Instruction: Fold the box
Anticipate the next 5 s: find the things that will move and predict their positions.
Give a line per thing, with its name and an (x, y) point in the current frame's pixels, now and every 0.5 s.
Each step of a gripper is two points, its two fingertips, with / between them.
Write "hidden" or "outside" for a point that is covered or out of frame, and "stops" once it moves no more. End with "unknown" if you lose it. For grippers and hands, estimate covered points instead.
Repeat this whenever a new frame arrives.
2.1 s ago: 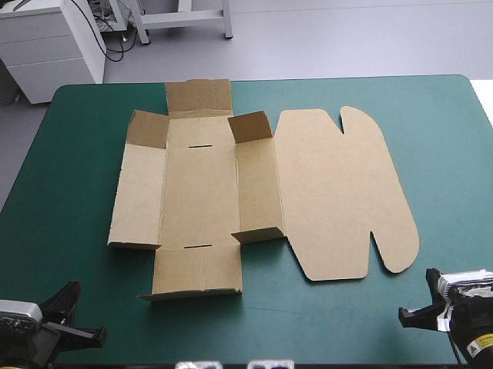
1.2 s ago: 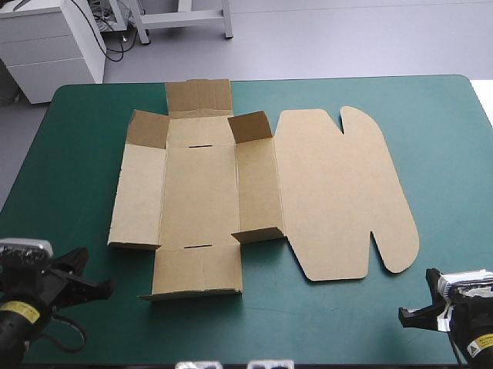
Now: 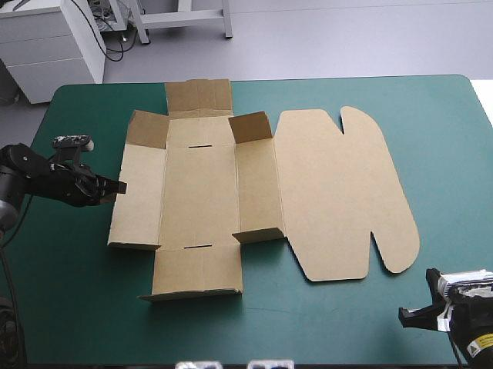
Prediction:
brown cardboard box: (262, 193) (262, 193) (262, 193) (262, 193) (262, 193) (262, 193) (262, 193) (263, 193) (261, 194) (250, 199) (265, 212)
left gripper: (126, 188)/(114, 199) (122, 185)/(107, 198) (125, 189)/(116, 202) (128, 192)/(124, 206) (128, 192)/(124, 207) (130, 191)/(126, 205) (140, 198)/(141, 208) (150, 206)/(156, 211) (140, 208)/(146, 212) (132, 201)/(137, 204) (158, 173)/(163, 176)

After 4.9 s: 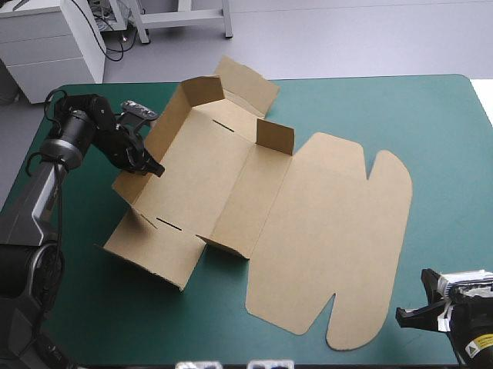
brown cardboard box: (266, 207) (263, 234) (266, 244) (271, 249) (277, 251) (283, 254) (284, 254) (284, 254) (283, 255) (285, 259) (278, 263)
left gripper: (156, 171)/(162, 174) (165, 182)/(170, 187) (200, 147)/(203, 155) (232, 116)/(234, 127) (234, 136)/(235, 145) (236, 156)/(236, 164) (236, 160)/(236, 168) (236, 160)/(236, 168) (236, 165)/(236, 172) (242, 171)/(241, 178) (244, 172)/(243, 179)
right gripper: (398, 317)/(424, 272) (397, 317)/(424, 272) (397, 317)/(424, 272) (397, 315)/(424, 271) (397, 305)/(424, 264) (398, 295)/(425, 257) (384, 177)/(412, 157) (347, 133)/(373, 136) (355, 133)/(378, 143) (362, 150)/(383, 163) (369, 184)/(391, 193)

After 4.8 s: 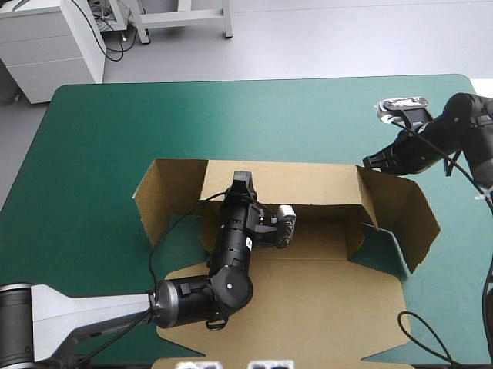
brown cardboard box: (284, 261) (272, 265) (270, 266) (269, 266) (269, 266) (269, 266) (269, 266) (268, 265) (268, 264) (267, 264) (272, 261)
left gripper: (243, 172)/(243, 179) (244, 172)/(243, 179) (244, 172)/(243, 179) (244, 172)/(243, 179) (244, 172)/(243, 179) (244, 172)/(243, 179) (245, 172)/(244, 179) (244, 171)/(243, 178) (243, 169)/(242, 176) (262, 172)/(251, 178) (267, 175)/(255, 182)
right gripper: (364, 162)/(384, 175) (375, 207)/(397, 212) (369, 235)/(383, 224) (363, 260)/(367, 235) (358, 268)/(350, 247) (353, 263)/(340, 240) (346, 257)/(333, 231) (338, 252)/(333, 226) (331, 243)/(339, 216) (328, 240)/(341, 217) (318, 221)/(331, 205)

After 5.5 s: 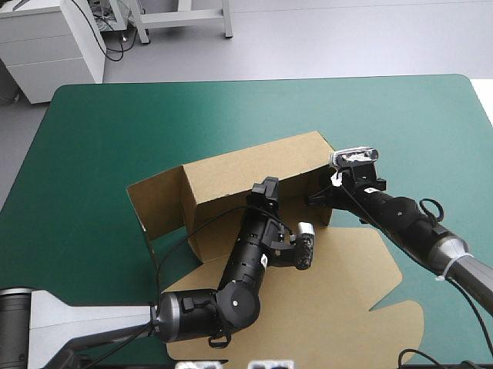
brown cardboard box: (278, 259) (277, 257) (277, 255) (275, 255) (275, 255) (275, 255) (276, 256) (283, 253) (286, 250) (282, 236) (280, 228)
left gripper: (272, 178)/(260, 187) (274, 185)/(253, 188) (273, 191)/(237, 185) (223, 217)/(148, 159) (165, 216)/(117, 167) (113, 204)/(95, 175) (90, 169)/(87, 164) (91, 167)/(88, 162) (101, 168)/(99, 162) (107, 169)/(104, 162) (106, 168)/(104, 162)
right gripper: (308, 201)/(320, 192) (312, 196)/(323, 188) (315, 193)/(327, 185) (315, 192)/(327, 185) (315, 193)/(327, 186) (315, 194)/(327, 187) (317, 194)/(328, 188) (329, 176)/(339, 174) (332, 161)/(339, 161) (329, 153)/(337, 152) (321, 140)/(347, 142)

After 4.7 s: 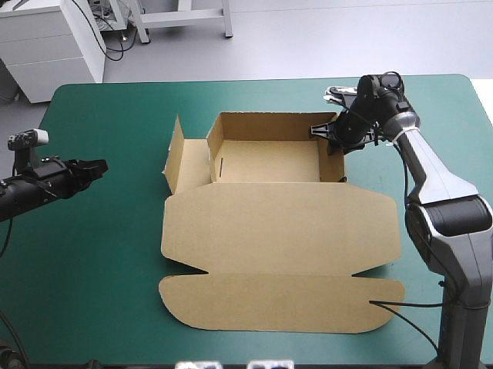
brown cardboard box: (280, 228) (280, 228) (280, 228) (280, 228) (284, 231) (294, 225) (304, 198) (290, 184) (288, 197) (295, 204) (299, 211)
left gripper: (106, 168)/(104, 162) (106, 168)/(104, 162) (106, 168)/(104, 162) (106, 168)/(103, 163) (105, 169)/(103, 163) (105, 169)/(103, 163) (103, 166)/(101, 161) (142, 168)/(140, 162) (168, 170)/(166, 164) (179, 161)/(176, 155) (192, 139)/(190, 133)
right gripper: (329, 151)/(337, 149) (317, 135)/(352, 138) (320, 144)/(360, 148) (322, 168)/(358, 171) (330, 176)/(350, 177) (349, 167)/(356, 166) (373, 143)/(381, 142) (373, 128)/(381, 128) (356, 136)/(365, 135) (353, 142)/(361, 140) (348, 146)/(355, 144)

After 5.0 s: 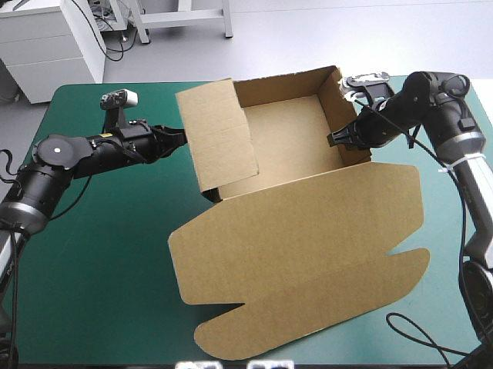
brown cardboard box: (299, 211) (299, 217) (302, 215) (301, 215) (304, 216) (302, 216) (299, 215) (297, 215) (301, 212) (301, 216) (285, 214)
left gripper: (193, 138)/(190, 132) (192, 139)/(190, 133) (205, 130)/(203, 123) (206, 128)/(203, 121) (222, 152)/(220, 146) (220, 157)/(216, 152) (217, 161)/(211, 158) (213, 165)/(207, 164) (205, 159)/(196, 163) (205, 161)/(196, 164) (209, 149)/(201, 150)
right gripper: (347, 146)/(355, 145) (341, 147)/(349, 145) (343, 146)/(350, 144) (343, 146)/(350, 144) (343, 146)/(350, 144) (337, 144)/(344, 141) (330, 141)/(338, 139) (324, 138)/(331, 136) (327, 137)/(335, 135) (326, 139)/(334, 137) (331, 148)/(338, 147)

